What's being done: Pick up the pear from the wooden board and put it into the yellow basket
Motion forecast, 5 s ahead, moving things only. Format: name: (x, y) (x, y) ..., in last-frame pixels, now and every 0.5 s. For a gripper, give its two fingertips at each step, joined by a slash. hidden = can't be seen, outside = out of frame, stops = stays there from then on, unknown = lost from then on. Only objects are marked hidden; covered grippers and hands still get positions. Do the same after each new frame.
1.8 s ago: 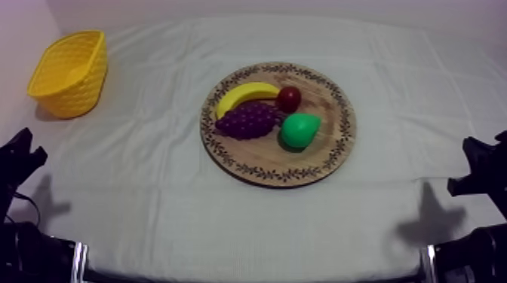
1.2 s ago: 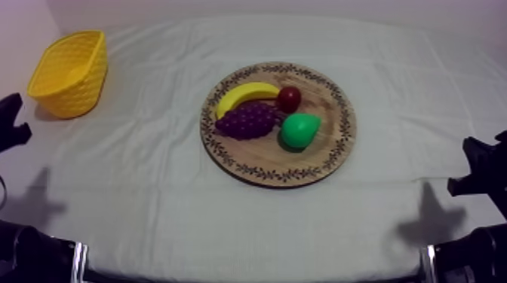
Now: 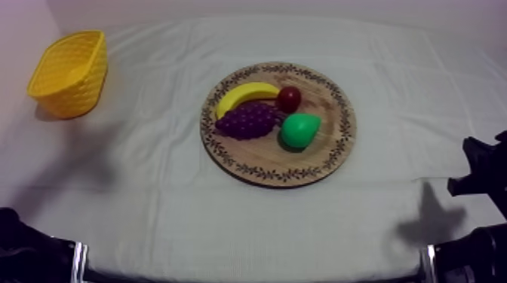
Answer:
green pear: (299, 130) (299, 130) (299, 130) (299, 130) (299, 130) (299, 130) (301, 131) (302, 131) (301, 131) (285, 89) (245, 22)
robot's left gripper: outside outside (274, 32)/(290, 48) (263, 52)/(299, 96) (265, 88)/(297, 131) (269, 110)/(299, 152) (282, 120)/(309, 163) (290, 121)/(316, 161) (292, 126)/(309, 153) (289, 91)/(312, 118) (229, 12)/(261, 32)

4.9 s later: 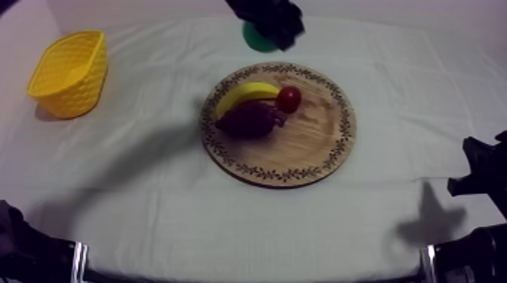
green pear: (264, 33) (206, 0) hidden hidden (60, 29) (70, 52) (79, 68) stops
robot's left gripper: (248, 26)/(279, 48) outside outside outside (53, 27)/(77, 26) (47, 39)/(78, 37) (30, 26)/(69, 22) (8, 2)/outside outside/(10, 13) outside (27, 119)/(27, 119)

